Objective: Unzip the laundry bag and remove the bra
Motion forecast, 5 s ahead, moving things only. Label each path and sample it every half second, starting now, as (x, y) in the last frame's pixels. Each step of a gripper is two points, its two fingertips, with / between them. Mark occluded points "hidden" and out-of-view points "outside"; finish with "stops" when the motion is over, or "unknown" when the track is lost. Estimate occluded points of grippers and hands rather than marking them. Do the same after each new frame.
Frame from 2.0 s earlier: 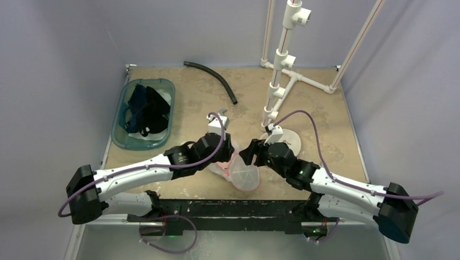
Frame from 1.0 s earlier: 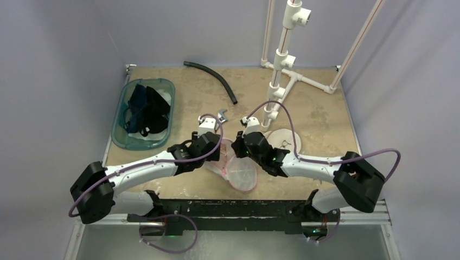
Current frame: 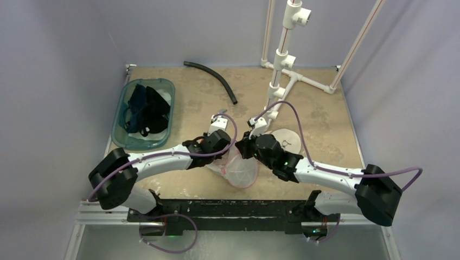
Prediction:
pale pink bra: (224, 156) (223, 153) (223, 149) (221, 142) (228, 125) (203, 122) (201, 92) (194, 94) (217, 92) (212, 96) (215, 97)
robot's left gripper: (214, 148)/(216, 148) (219, 139)/(220, 139) (221, 132)/(222, 132) (221, 118)/(222, 118) (221, 104)/(221, 104) (192, 84)/(193, 85) (192, 75)/(193, 76) (195, 58)/(196, 59) (206, 57)/(207, 57) (213, 58)/(214, 58) (217, 60)/(218, 61)
robot's right gripper: (236, 143)/(236, 143) (237, 145)/(237, 145) (234, 145)/(246, 142) (241, 138)/(254, 132) (243, 142)/(254, 130) (242, 148)/(251, 133) (236, 154)/(244, 141) (242, 135)/(246, 123) (240, 132)/(236, 129) (243, 125)/(241, 114) (234, 126)/(231, 115)

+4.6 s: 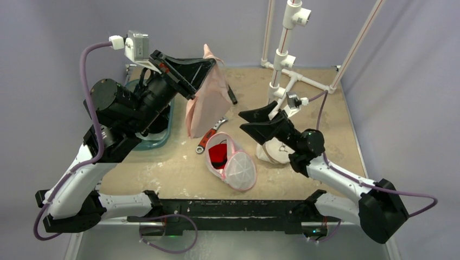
pale pink bra: (208, 97) (216, 97) (223, 97) (229, 101) (235, 105) (240, 112) (240, 122) (237, 119) (188, 119) (160, 101) (158, 105)
robot's left gripper: (213, 58)/(214, 58) (218, 60)/(219, 61) (218, 62)/(218, 62) (215, 64)/(216, 65) (178, 84)/(198, 88) (208, 110)/(222, 125) (231, 124)/(236, 138) (242, 131)/(242, 132) (204, 103)/(205, 103) (170, 79)/(171, 79) (164, 90)/(165, 90)
robot's right gripper: (241, 125)/(239, 113) (234, 125)/(232, 116) (234, 124)/(232, 117) (233, 120)/(233, 120) (249, 113)/(249, 113) (248, 118)/(248, 118) (249, 120)/(249, 120) (249, 123)/(250, 117) (252, 144)/(257, 121) (254, 152)/(261, 133) (250, 159)/(255, 141)

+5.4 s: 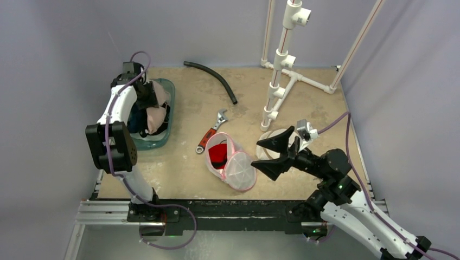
white mesh laundry bag with pink trim: (231, 162) (231, 162) (231, 162) (231, 162) (233, 162) (233, 166) (233, 171) stops
robot's left gripper: (152, 109)/(158, 107) (126, 107)/(144, 102) (164, 100)/(185, 97) (205, 138)/(218, 139) (219, 148)/(228, 149) (210, 152)/(226, 154) (214, 145)/(231, 151) (216, 150)/(223, 152) (223, 144)/(224, 145) (224, 145)/(225, 145) (228, 152)/(228, 152)
robot's right gripper: (251, 161)/(256, 142) (250, 160)/(255, 142) (237, 149)/(248, 140) (229, 146)/(244, 141) (235, 140)/(236, 139) (239, 144)/(239, 144) (240, 147)/(240, 147) (240, 147)/(240, 147) (238, 146)/(243, 144) (237, 145)/(248, 141) (238, 142)/(247, 139)

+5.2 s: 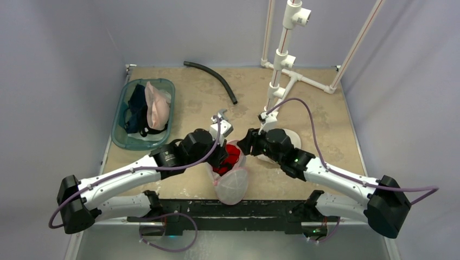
white mesh laundry bag with pink trim: (229, 173) (225, 169) (224, 164) (227, 163) (232, 164) (233, 166) (231, 167) (234, 165) (237, 163) (232, 162) (234, 170)
red bra with black straps: (227, 159) (229, 156) (230, 151) (233, 151) (236, 155) (236, 157) (234, 159) (234, 150) (236, 139) (235, 139) (234, 143)
robot's left gripper: (228, 155)/(229, 155) (230, 152)/(231, 153) (225, 145)/(226, 146) (226, 140)/(227, 141) (228, 145)/(228, 146) (228, 159)/(229, 159) (227, 155)/(228, 155) (218, 150)/(228, 157) (203, 142)/(217, 148) (223, 143)/(233, 159) (237, 149)/(244, 164)
robot's right gripper: (238, 142)/(247, 140) (239, 143)/(249, 142) (241, 145)/(253, 142) (249, 143)/(261, 140) (251, 143)/(263, 140) (253, 145)/(264, 142) (238, 160)/(246, 155) (241, 153)/(241, 153) (247, 135)/(247, 135) (248, 133)/(248, 133) (245, 137)/(245, 137)

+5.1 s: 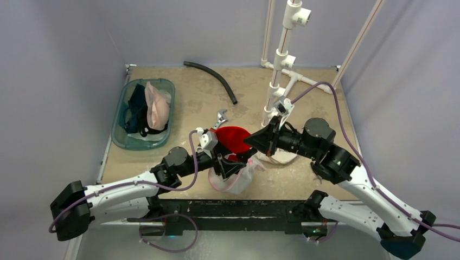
white mesh laundry bag with pink trim: (234, 172) (227, 173) (224, 174) (223, 175) (224, 175) (228, 172) (232, 171) (232, 171) (231, 174) stops
red bra with black straps: (234, 144) (229, 144) (223, 144) (217, 144) (217, 145) (215, 140) (204, 123) (182, 101) (172, 102) (162, 102) (154, 104)
robot's left gripper: (240, 150)/(246, 163) (245, 155)/(245, 156) (234, 148)/(234, 149) (233, 150)/(233, 151) (234, 153)/(234, 153) (231, 146)/(231, 147) (214, 115)/(215, 116) (185, 87)/(186, 88) (171, 89)/(172, 89) (145, 99)/(146, 99) (134, 115)/(139, 113)
robot's right gripper: (244, 138)/(244, 138) (242, 140)/(245, 136) (250, 148)/(262, 139) (242, 159)/(251, 151) (240, 157)/(243, 154) (246, 155)/(246, 155) (251, 153)/(251, 153) (251, 154)/(251, 154) (250, 159)/(250, 159) stops

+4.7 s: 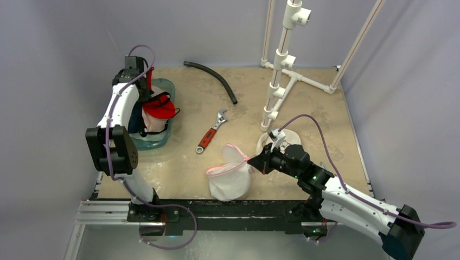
white mesh laundry bag with pink trim: (229, 175) (229, 175) (229, 173) (231, 172) (231, 172) (232, 172) (234, 150) (233, 163) (233, 179) (236, 183) (241, 175)
red bra with black straps: (158, 102) (150, 106) (146, 107) stops
robot's left gripper: (141, 101)/(142, 101) (126, 115)/(143, 108) (136, 90)/(158, 83) (192, 139)/(210, 138) (203, 163)/(220, 164) (203, 169)/(218, 169) (201, 163)/(216, 163) (195, 159)/(211, 157) (198, 164)/(215, 161) (217, 142)/(231, 157) (235, 154)/(236, 155)
robot's right gripper: (248, 160)/(248, 160) (248, 160)/(248, 160) (246, 161)/(253, 157) (251, 152)/(261, 149) (237, 145)/(249, 142) (237, 141)/(238, 140) (249, 120)/(249, 120) (247, 133)/(247, 133) (247, 150)/(247, 150) (248, 153)/(248, 153) (249, 156)/(249, 156)

